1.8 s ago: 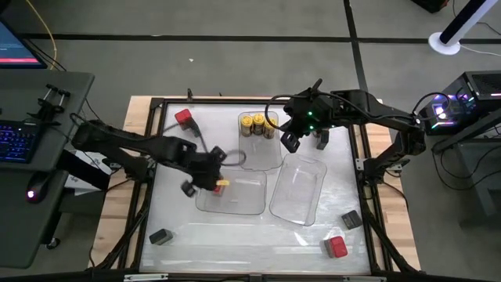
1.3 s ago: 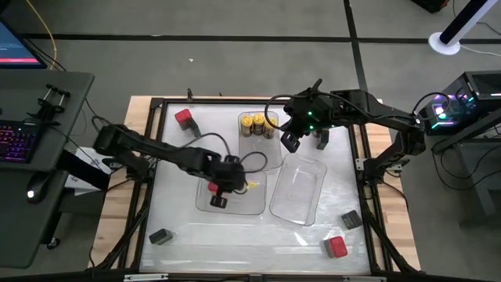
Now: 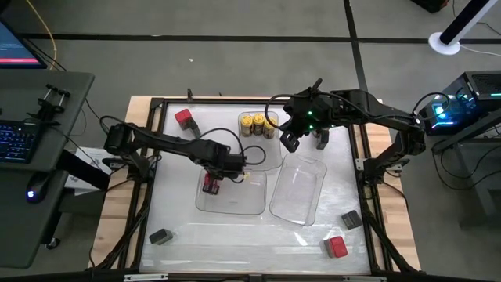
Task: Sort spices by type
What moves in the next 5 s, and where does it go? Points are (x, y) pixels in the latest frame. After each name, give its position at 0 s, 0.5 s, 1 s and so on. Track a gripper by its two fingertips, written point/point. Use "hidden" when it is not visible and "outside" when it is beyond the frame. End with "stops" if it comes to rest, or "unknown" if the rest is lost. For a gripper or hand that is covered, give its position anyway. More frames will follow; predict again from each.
red-lidded spice jar: (184, 119) (184, 119) (184, 119) (184, 119) (184, 119) (183, 120) (184, 120) (206, 112) stops
dark spice tin: (193, 128) (193, 128) (193, 128) (193, 128) (194, 128) (195, 127) (202, 131) (226, 146) stops
robot's left gripper: (221, 173)/(221, 173) (208, 130)/(208, 130) (186, 103)/(190, 108) (174, 106)/(184, 117) (176, 113)/(184, 124) (177, 113)/(183, 122) (172, 113)/(177, 118) (193, 105)/(193, 105) (195, 106)/(196, 106) (204, 109)/(204, 109) (201, 128)/(202, 128)
robot's right gripper: (281, 129)/(281, 129) (281, 129)/(281, 129) (281, 129)/(281, 129) (281, 129)/(281, 129) (281, 129)/(281, 129) (282, 129)/(282, 129) (282, 129)/(282, 129) (282, 127)/(282, 127) (283, 127)/(283, 127) (303, 125)/(303, 125) (317, 134)/(317, 134)

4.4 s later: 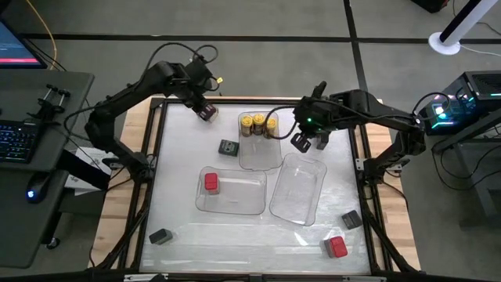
red-lidded spice jar: hidden hidden hidden (321, 128) (321, 128) (321, 128) (321, 128) (322, 128) (324, 121) (312, 115) (276, 143)
robot's left gripper: (203, 107)/(203, 107) (205, 121)/(206, 122) (205, 137)/(205, 137) (207, 135)/(207, 135) (207, 127)/(207, 127) (203, 123)/(204, 123) (204, 124)/(204, 125) (203, 126)/(203, 126) (202, 126)/(203, 127) (202, 128)/(202, 129) (197, 143)/(197, 143)
robot's right gripper: (300, 127)/(300, 127) (313, 131)/(313, 131) (318, 125)/(318, 125) (310, 119)/(310, 119) (312, 114)/(319, 114) (319, 113)/(334, 123) (323, 118)/(334, 131) (316, 121)/(327, 133) (321, 120)/(328, 125) (305, 84)/(312, 86) (240, 135)/(245, 129)

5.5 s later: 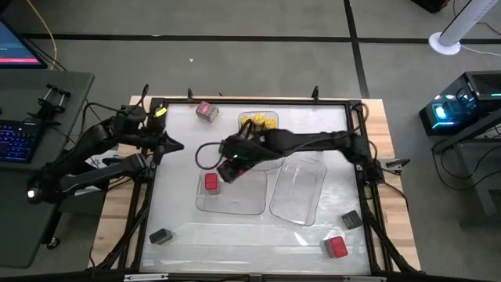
red-lidded spice jar: (240, 171) (233, 183) (229, 187) (225, 189) (222, 192) (221, 187) (220, 186) (220, 186) (219, 186) hidden (222, 186)
robot's left gripper: (184, 146)/(184, 147) (175, 154)/(175, 154) (175, 160)/(176, 161) (176, 160)/(176, 160) (176, 160)/(176, 160) (176, 160)/(176, 160) (176, 159)/(176, 160) (181, 166)/(181, 166) (188, 164)/(188, 164) (197, 171)/(197, 171) (200, 170)/(200, 170)
robot's right gripper: (226, 169)/(234, 164) (225, 180)/(234, 178) (222, 183)/(231, 182) (217, 185)/(227, 183) (211, 183)/(224, 182) (208, 177)/(220, 174) (222, 192)/(224, 189) (225, 195)/(225, 195) (222, 197)/(222, 197) (212, 195)/(212, 195) (220, 191)/(220, 191)

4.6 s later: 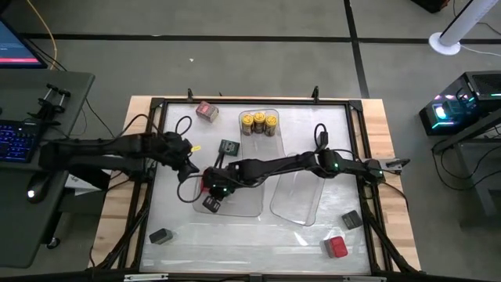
robot's left gripper: (199, 171)/(199, 171) (199, 170)/(199, 170) (187, 185)/(187, 185) (200, 194)/(200, 194) (200, 192)/(200, 192) (194, 180)/(194, 180) (195, 180)/(195, 180) (195, 182)/(195, 182) stops
robot's right gripper: (211, 194)/(211, 194) (226, 192)/(226, 192) (233, 188)/(233, 188) (227, 189)/(227, 189) (232, 185)/(232, 185) (247, 178)/(247, 178) (304, 214)/(306, 212) (331, 255)/(348, 248) (333, 250)/(349, 242) (328, 252)/(343, 245) (322, 250)/(332, 244)

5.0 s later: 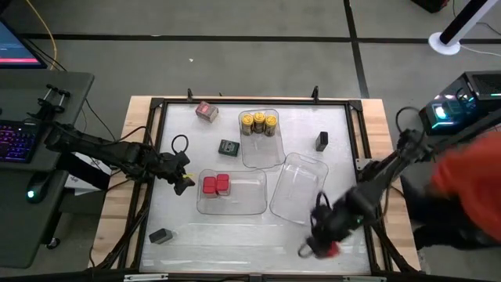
red-lidded spice jar: (329, 248) (251, 179) (242, 187) (241, 186) (239, 185) (238, 185) (237, 184) stops
robot's left gripper: (194, 184)/(194, 184) (194, 183)/(194, 183) (193, 181)/(193, 181) (193, 181)/(193, 181) (194, 181)/(194, 181) (193, 181)/(193, 181) (194, 179)/(194, 179) (194, 177)/(194, 177) (194, 172)/(194, 172) (202, 158)/(202, 158) (216, 126)/(216, 126)
robot's right gripper: (322, 250)/(332, 244) (243, 176)/(252, 173) (237, 189)/(247, 187) (237, 186)/(248, 185) (232, 181)/(247, 180) (253, 185)/(260, 182) (253, 186)/(253, 185) (242, 184)/(242, 184) (278, 163)/(278, 163) (320, 137)/(320, 137) (322, 132)/(330, 131)

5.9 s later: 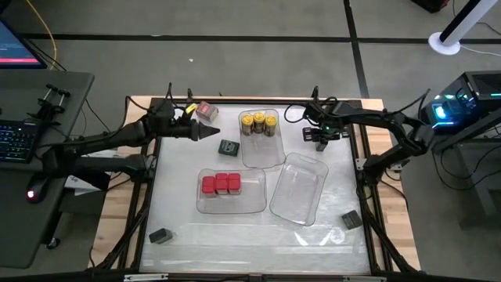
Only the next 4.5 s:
dark spice tin: (322, 141) hidden hidden hidden (293, 171) (293, 171) (293, 172) (291, 171) (288, 171) (287, 171)
robot's right gripper: (317, 140)/(326, 139) (312, 125)/(317, 122) (300, 169)/(301, 164) (291, 176)/(294, 169) (290, 174)/(293, 165) (294, 161)/(297, 149) (303, 163)/(303, 162) (293, 166)/(293, 166) (287, 162)/(287, 162) (286, 165)/(286, 165)

